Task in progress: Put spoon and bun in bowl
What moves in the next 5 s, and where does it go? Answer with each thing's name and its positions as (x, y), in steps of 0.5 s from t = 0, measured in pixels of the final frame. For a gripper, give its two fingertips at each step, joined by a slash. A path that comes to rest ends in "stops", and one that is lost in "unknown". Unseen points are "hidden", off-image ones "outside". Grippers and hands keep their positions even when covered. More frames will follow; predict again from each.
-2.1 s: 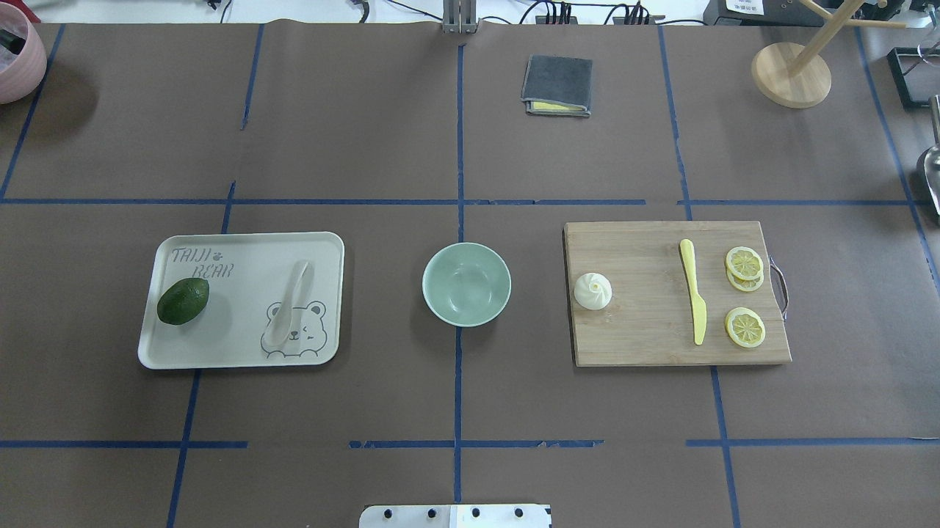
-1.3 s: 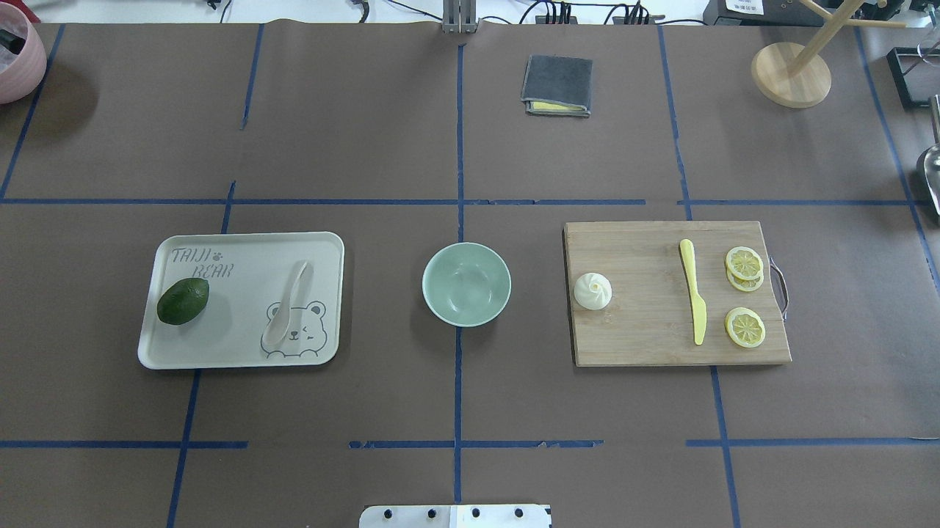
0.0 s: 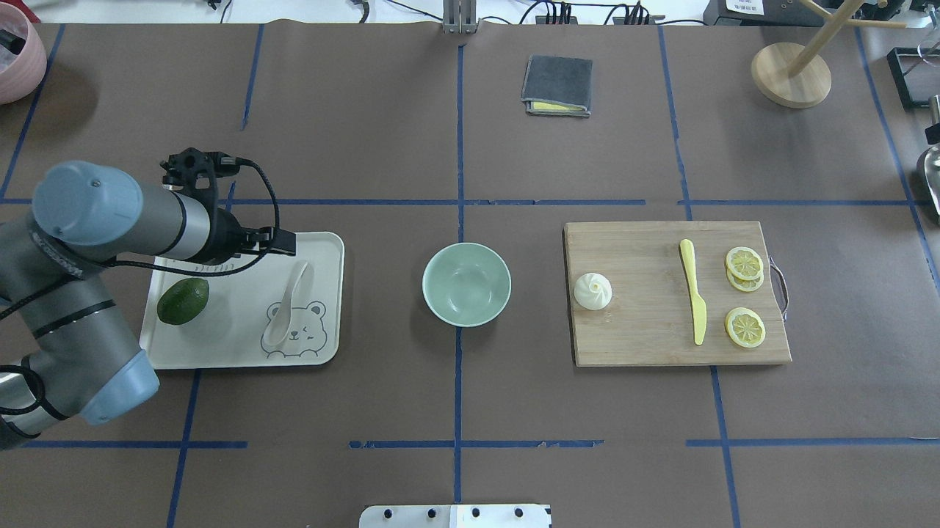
white soup spoon: (286, 308) (286, 308) (286, 309) (286, 309) (305, 296) (350, 276) (433, 269) (467, 278) stops
robot's left gripper: (237, 248)/(288, 247) (267, 274)/(313, 274) (280, 283)/(311, 284) (288, 285)/(302, 285) (292, 279)/(301, 279) (355, 240)/(365, 238) (427, 241)/(436, 237) (456, 251)/(464, 247) (448, 233)/(456, 228) (410, 207)/(452, 180) (369, 170)/(416, 140)
robot's right gripper: (931, 137)/outside (869, 153)/(927, 152) (850, 155)/(908, 156) (849, 156)/(906, 157) (838, 162)/(896, 163) (767, 179)/(825, 183) (682, 206)/(739, 212) (636, 229)/(693, 234) (608, 253)/(664, 257) (590, 279)/(645, 280) (563, 285)/(616, 285)

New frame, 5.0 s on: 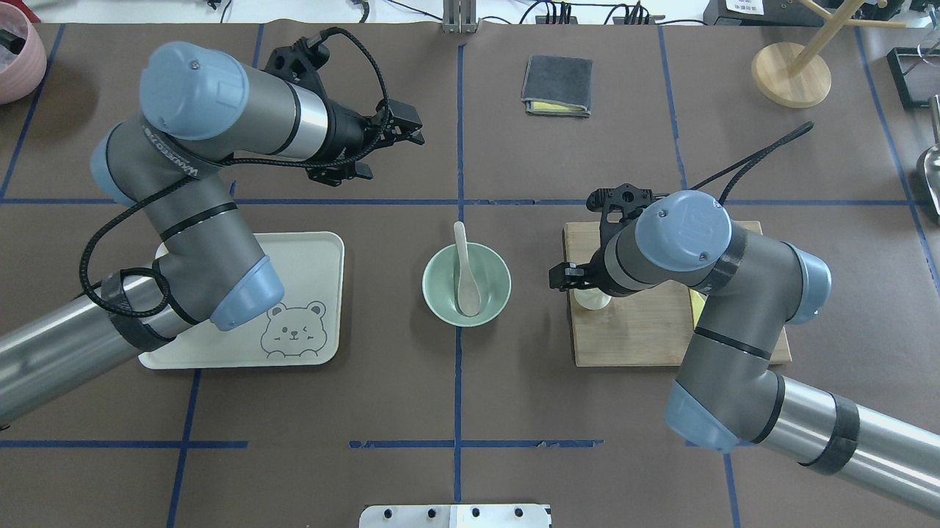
white bun: (592, 290) (591, 291) (587, 294) (560, 272) (510, 271) (470, 275) (452, 282) (451, 297) (451, 305) stops
robot's left gripper: (373, 172)/(420, 142) (340, 158)/(388, 128) (286, 128)/(336, 103) (167, 95)/(220, 78) (54, 82)/(110, 76) (32, 87)/(89, 82) (31, 88)/(87, 84) (33, 88)/(90, 83) (32, 88)/(89, 84) outside/(40, 90) outside
robot's right gripper: (564, 285)/(617, 285) (567, 289)/(606, 289) (580, 284)/(590, 284) (556, 265)/(567, 265) (498, 262)/(507, 262) (466, 270)/(476, 269) (436, 267)/(482, 269) (433, 264)/(491, 266) (435, 259)/(493, 261) (492, 231)/(552, 231) (617, 184)/(680, 180)

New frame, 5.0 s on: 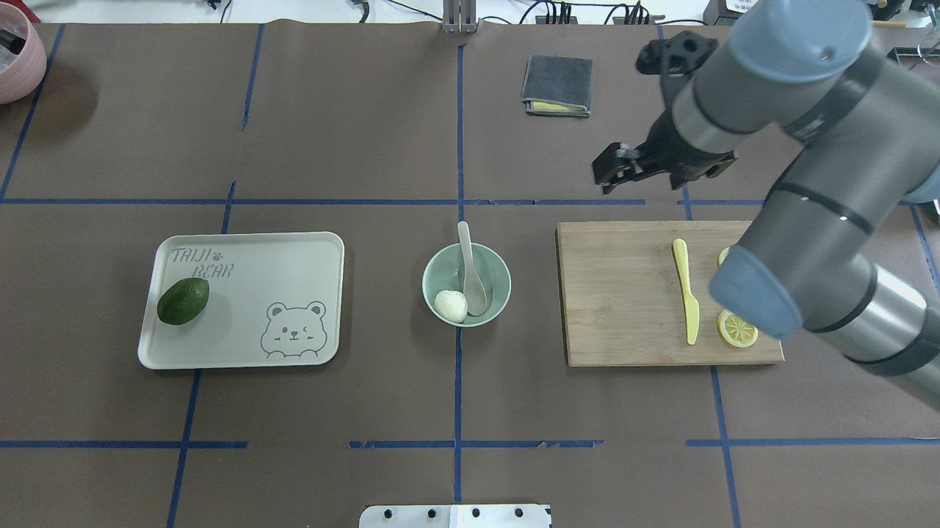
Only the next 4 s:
robot's right gripper: (603, 189)/(666, 185) (766, 164)/(826, 152) (938, 168)/outside outside outside outside stops

